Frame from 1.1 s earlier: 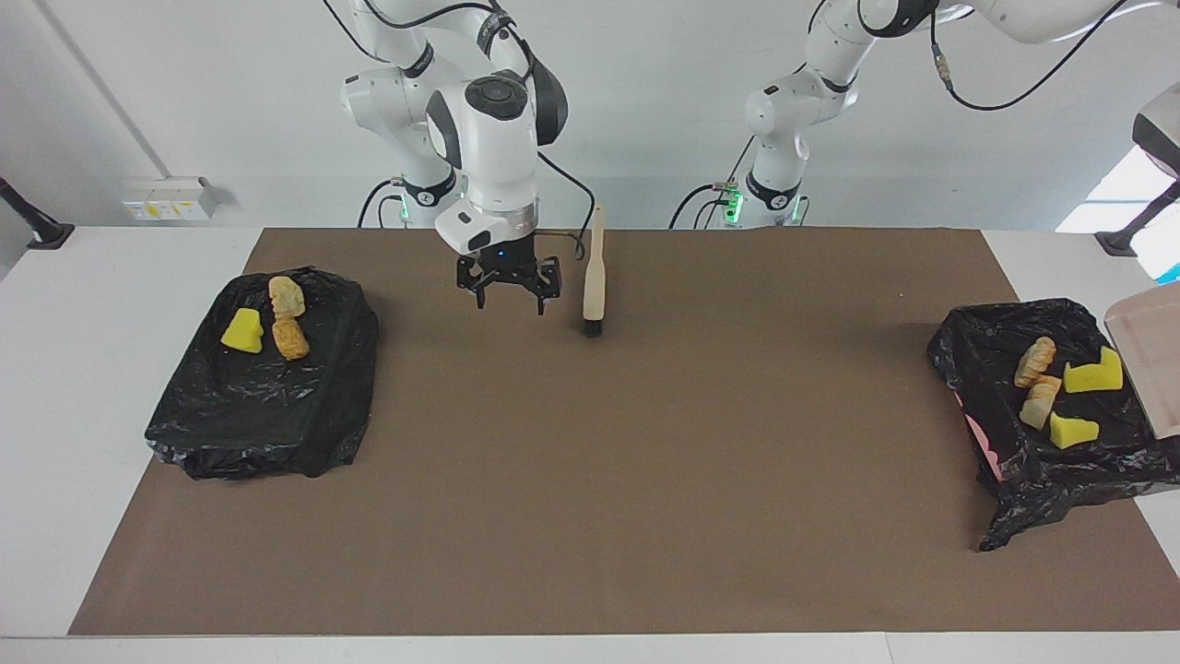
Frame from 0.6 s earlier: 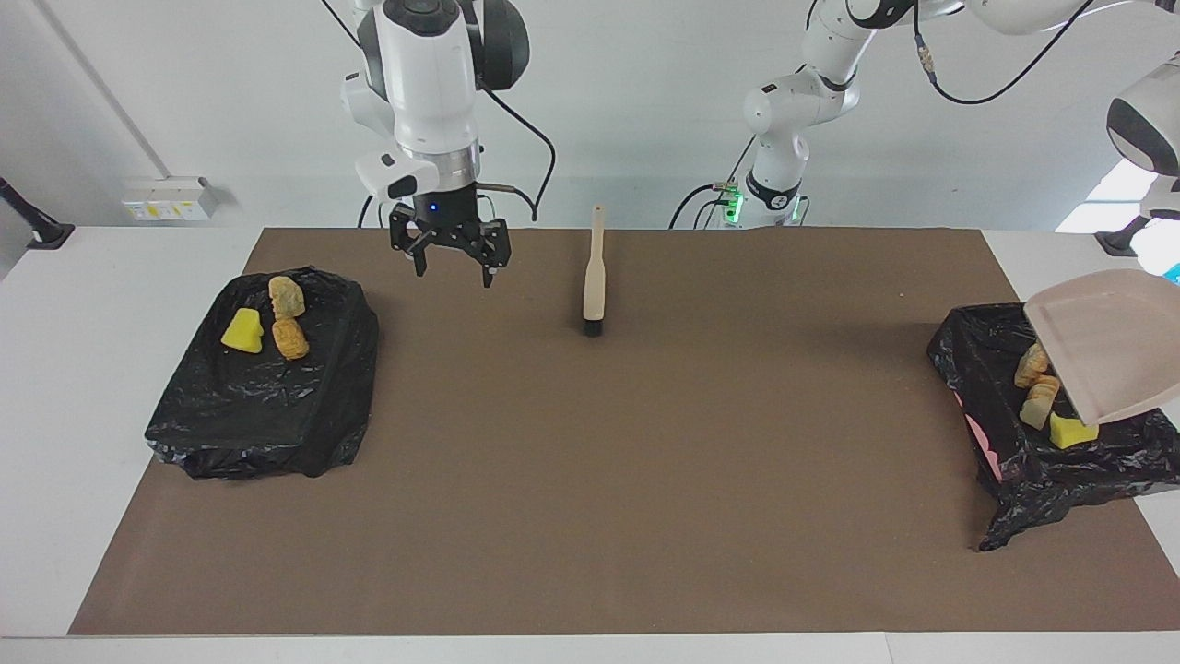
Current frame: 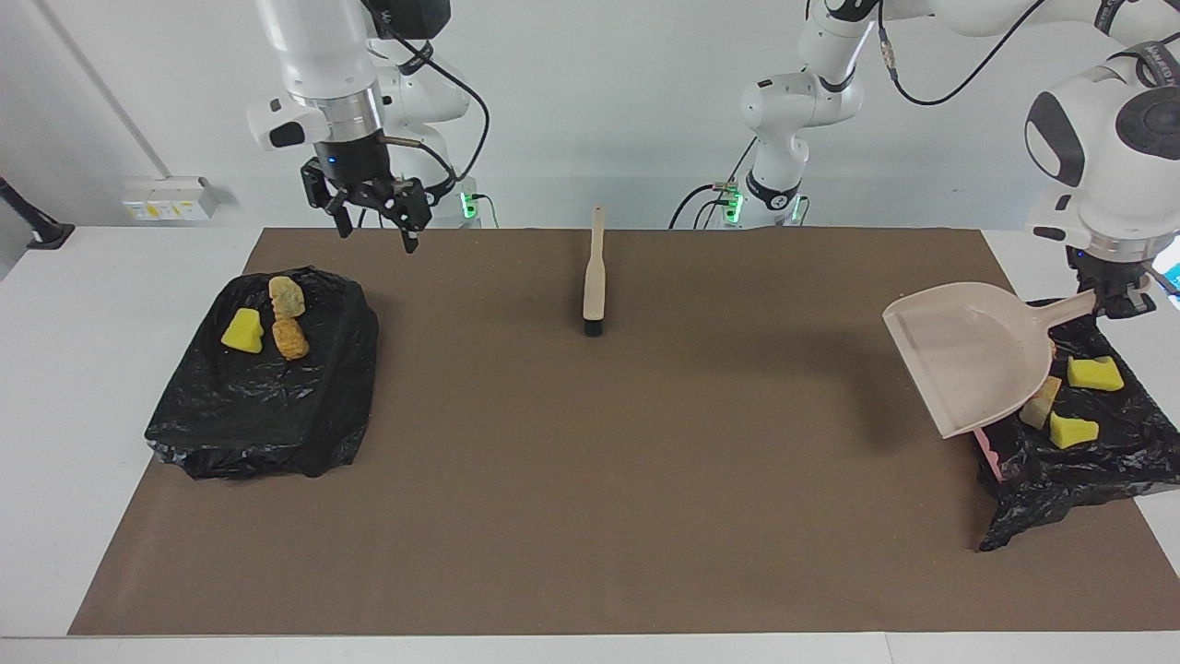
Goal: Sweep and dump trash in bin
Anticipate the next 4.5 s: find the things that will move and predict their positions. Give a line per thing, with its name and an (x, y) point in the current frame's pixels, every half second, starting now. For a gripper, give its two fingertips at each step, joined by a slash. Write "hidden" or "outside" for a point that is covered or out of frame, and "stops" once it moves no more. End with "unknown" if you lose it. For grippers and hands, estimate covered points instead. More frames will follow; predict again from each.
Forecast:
beige dustpan: (972, 352) (840, 369) (738, 386) (664, 404) (605, 418) stops
robot's left gripper: (1090, 293)/(1103, 310) (933, 304)/(947, 319) (782, 304)/(798, 314) (659, 316)/(676, 322) (604, 337)/(621, 340) (622, 345)/(674, 350) (751, 369)/(807, 370) (868, 330)/(929, 337) (924, 272)/(984, 274) (928, 238)/(989, 240)
robot's right gripper: (348, 234)/(408, 248) (253, 223)/(318, 229) (254, 225)/(320, 229) (259, 229)/(324, 232) (282, 232)/(347, 231) (283, 233)/(348, 232) (280, 234)/(346, 233) (279, 234)/(344, 233) (275, 242)/(340, 242) (273, 242)/(338, 243)

